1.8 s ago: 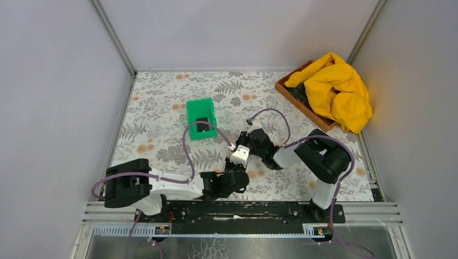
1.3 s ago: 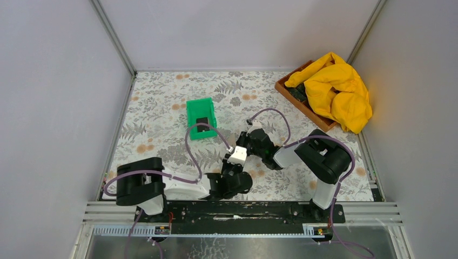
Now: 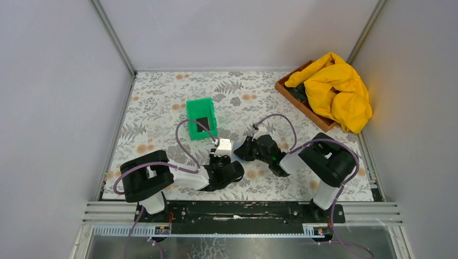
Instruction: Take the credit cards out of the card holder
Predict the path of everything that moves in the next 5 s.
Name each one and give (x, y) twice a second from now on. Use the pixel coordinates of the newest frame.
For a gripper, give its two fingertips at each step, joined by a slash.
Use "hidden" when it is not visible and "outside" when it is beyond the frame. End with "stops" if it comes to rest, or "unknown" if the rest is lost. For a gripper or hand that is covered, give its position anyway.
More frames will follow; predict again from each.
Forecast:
robot's left gripper: (216, 155)/(221, 156) (220, 163)/(224, 163) (215, 163)/(227, 163) (229, 162)/(229, 162) (233, 164)/(233, 164) (235, 162)/(235, 162) (230, 156)/(238, 158) (230, 151)/(243, 151) (232, 147)/(241, 148) (234, 151)/(234, 151) (236, 152)/(236, 152)
robot's right gripper: (235, 151)/(236, 151) (229, 151)/(230, 151) (229, 153)/(230, 152) (229, 152)/(230, 152) (229, 154)/(230, 153) (232, 155)/(234, 155) (244, 145)/(252, 143) (258, 147)/(258, 147) (256, 151)/(259, 150) (253, 155)/(255, 155) (251, 156)/(252, 155)

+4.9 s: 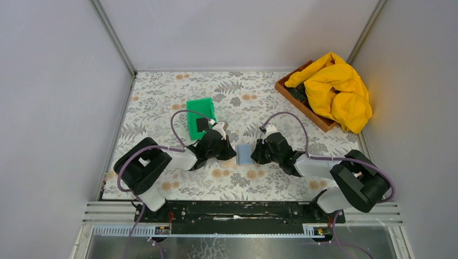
tan card holder with blue sleeves: (239, 155) (238, 154) (238, 153) (237, 157) (235, 161) (234, 166) (232, 169) (232, 169) (233, 167) stops
robot's left gripper: (236, 152)/(236, 152) (237, 152)/(237, 152) (238, 150)/(238, 150) (244, 157)/(244, 157) (232, 163)/(232, 163) (223, 166)/(223, 166) (217, 164)/(217, 164) (215, 166)/(215, 166) (224, 174)/(224, 174) (227, 171)/(227, 171) (228, 170)/(228, 170)
robot's right gripper: (252, 156)/(253, 155) (247, 157)/(249, 157) (245, 157)/(247, 156) (241, 151)/(243, 151) (241, 153)/(242, 152) (236, 161)/(238, 160) (230, 169)/(234, 167) (233, 167)/(234, 166) (240, 158)/(242, 157) (238, 163)/(243, 161) (235, 168)/(240, 166)

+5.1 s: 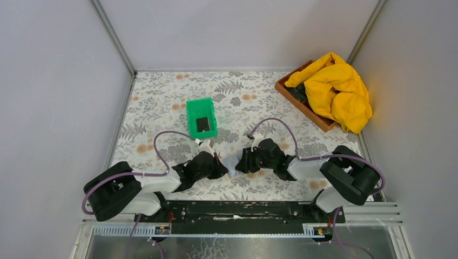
robot's right gripper: (235, 168)/(240, 166) (236, 167)/(240, 166) (233, 165)/(236, 163) (230, 163)/(234, 161) (239, 166)/(241, 165) (240, 167)/(240, 167) (242, 164)/(242, 164) (237, 166)/(242, 165) (236, 163)/(240, 163) (239, 159)/(242, 158) (247, 160)/(251, 159)

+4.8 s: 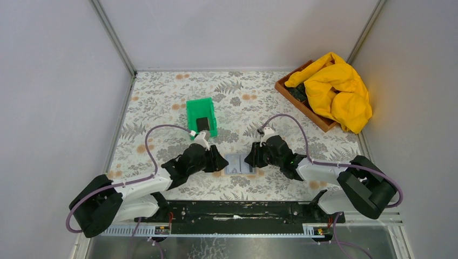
robot's left gripper: (222, 163)/(228, 163) (227, 165)/(230, 165) (233, 164)/(233, 164) (235, 162)/(235, 162) (235, 162)/(235, 162) (235, 163)/(235, 163) (235, 163)/(235, 163) (230, 165)/(230, 165) (220, 164)/(220, 164) (223, 166)/(223, 166) (226, 169)/(226, 169)
robot's right gripper: (245, 160)/(249, 159) (253, 159)/(256, 158) (251, 161)/(255, 160) (251, 162)/(254, 161) (246, 163)/(252, 161) (243, 164)/(249, 162) (242, 164)/(247, 162) (229, 167)/(234, 165) (228, 167)/(233, 165) (232, 164)/(238, 162) (235, 166)/(240, 164)

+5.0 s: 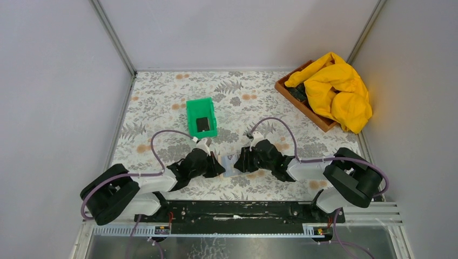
silver credit card: (231, 165) (233, 164) (234, 164) (236, 163) (238, 160) (240, 156) (228, 138) (206, 119) (196, 114) (195, 118) (197, 122)
robot's left gripper: (226, 170)/(226, 170) (227, 169)/(227, 169) (229, 168)/(229, 168) (229, 168)/(229, 168) (228, 168)/(230, 168) (221, 166)/(231, 166) (212, 152)/(224, 152) (183, 144)/(199, 139) (168, 147)/(182, 139) stops
robot's right gripper: (235, 166)/(240, 164) (234, 166)/(239, 165) (236, 166)/(240, 165) (237, 165)/(239, 165) (238, 163)/(238, 163) (245, 157)/(245, 157) (241, 150)/(241, 150) (206, 113)/(206, 113) (200, 113)/(200, 113) (197, 119)/(197, 119) (194, 117)/(198, 117)

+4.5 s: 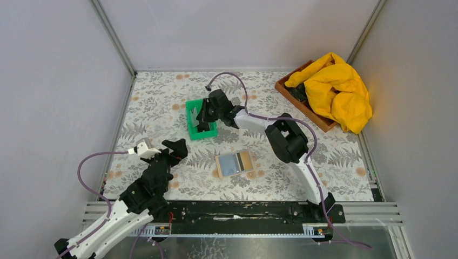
robot's left gripper: (169, 148)/(184, 140) (169, 148)/(184, 140) (170, 148)/(185, 140) (174, 148)/(190, 141) (204, 144)/(214, 143) (232, 156)/(242, 157) (237, 164)/(247, 164) (237, 161)/(248, 161) (235, 160)/(245, 158) stops
robot's right gripper: (197, 118)/(197, 118) (194, 117)/(198, 117) (193, 123)/(202, 120) (204, 128)/(210, 126) (234, 133)/(234, 133) (259, 160)/(259, 160) (256, 163)/(256, 163) (251, 163)/(251, 163) (250, 161)/(250, 161) (248, 159)/(248, 159) (246, 157)/(246, 157)

